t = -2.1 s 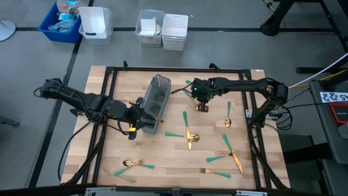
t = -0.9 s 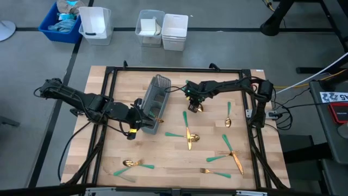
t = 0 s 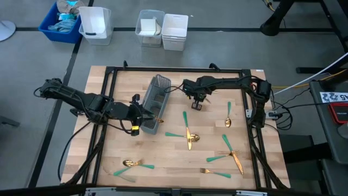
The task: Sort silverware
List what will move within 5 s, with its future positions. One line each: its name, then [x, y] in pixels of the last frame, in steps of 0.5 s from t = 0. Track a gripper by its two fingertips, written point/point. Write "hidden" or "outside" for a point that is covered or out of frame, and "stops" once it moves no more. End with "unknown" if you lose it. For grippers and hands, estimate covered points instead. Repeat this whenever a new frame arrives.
gold spoon with green handle: [188, 97] [181, 97] [175, 97] [172, 96] [171, 96] [168, 97] hidden hidden hidden hidden [156, 103]
robot's left gripper: [153, 114]/[153, 118] [151, 105]/[152, 109] [151, 102]/[152, 105] [161, 93]/[162, 96] [161, 90]/[163, 94] [163, 92]/[164, 96] [163, 93]/[164, 96] [163, 93]/[165, 97] [164, 94]/[165, 98] [163, 96]/[165, 99] [159, 106]/[160, 110]
robot's right gripper: [199, 98]/[199, 97] [195, 89]/[195, 89] [185, 89]/[185, 89] [181, 92]/[181, 92] [180, 92]/[180, 92] [177, 91]/[177, 91] [171, 93]/[171, 93] [172, 94]/[172, 94] [167, 89]/[167, 89] [175, 91]/[175, 91] [193, 87]/[193, 87]

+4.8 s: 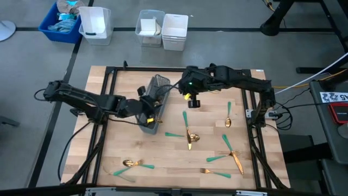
robot's left gripper: [161, 101]/[162, 104] [156, 114]/[157, 118] [155, 116]/[155, 119] [160, 97]/[162, 100] [163, 86]/[165, 93] [161, 85]/[162, 90] [165, 82]/[166, 87] [162, 91]/[161, 96] [160, 94]/[159, 99] [159, 98]/[159, 99] [157, 98]/[157, 99]
robot's right gripper: [184, 88]/[184, 88] [197, 83]/[197, 83] [195, 80]/[195, 80] [195, 79]/[195, 79] [196, 76]/[196, 76] stops

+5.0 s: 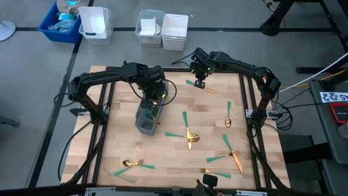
gold spoon with green handle: [154, 104] [158, 94] [161, 91] [163, 91] stops
gold knife with green handle: [202, 87] [202, 87] [202, 87] [202, 87] [202, 87] [202, 87] [202, 87] [202, 87] [201, 89] [200, 90] [197, 94]
robot's left gripper: [157, 98]/[157, 99] [162, 84]/[162, 84] [160, 80]/[160, 80] [161, 84]/[161, 85] [157, 87]/[157, 88] [150, 92]/[150, 93] [151, 97]/[151, 97] [153, 97]/[153, 98] [153, 97]/[153, 97] [153, 97]/[153, 98] [153, 103]/[153, 103]
robot's right gripper: [197, 77]/[197, 77] [200, 79]/[200, 79] [201, 80]/[201, 79] [200, 82]/[201, 78] [198, 82]/[198, 78] [200, 84]/[201, 80] [201, 88]/[202, 84] [203, 89]/[204, 85] [202, 90]/[203, 86] [202, 89]/[202, 89] [197, 98]/[197, 97]

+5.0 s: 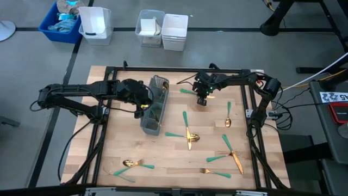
gold knife with green handle: [197, 94] [194, 102] [193, 103] [193, 107] [192, 111] [192, 111] [192, 110] [192, 109] [194, 108] [197, 107] [197, 110]
robot's left gripper: [153, 103]/[153, 103] [153, 110]/[153, 110] stops
robot's right gripper: [197, 98]/[197, 97] [196, 106]/[196, 106] [194, 105]/[194, 102] [193, 107]/[194, 105] [190, 109]/[191, 106] [189, 107]/[190, 105] [190, 107]/[191, 106] [191, 108]/[191, 107] [191, 109]/[192, 108] [193, 107]/[193, 107] [194, 105]/[194, 104]

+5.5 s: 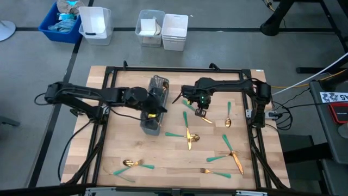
robot's right gripper: [205, 107]/[205, 106] [198, 111]/[199, 110] [195, 112]/[196, 110] [196, 113]/[197, 109] [196, 113]/[197, 110] [195, 113]/[196, 110] [196, 113]/[196, 112] [196, 115]/[196, 114] [195, 114]/[196, 113] [199, 114]/[199, 113] [197, 111]/[197, 109]

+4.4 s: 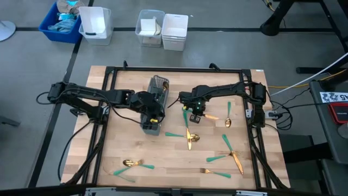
gold knife with green handle: [200, 114] [198, 111] [201, 108] [199, 106] [197, 106] [194, 107] [193, 107] [193, 107] [193, 107] [191, 108] [190, 109]
robot's left gripper: [165, 116]/[165, 116] [165, 116]/[165, 116] [166, 116]/[166, 116] [170, 114]/[170, 114] [175, 109]/[174, 114] [182, 111]/[181, 116] [184, 109]/[183, 114] [184, 112]/[183, 117] [181, 110]/[180, 115] stops
robot's right gripper: [198, 114]/[199, 113] [196, 112]/[197, 110] [200, 108]/[200, 107] [196, 107]/[197, 105] [193, 106]/[193, 105] [191, 108]/[191, 107] [191, 108]/[191, 107] [191, 108]/[191, 107] [191, 108]/[191, 107] [190, 109]/[191, 108] [187, 111]/[188, 110]

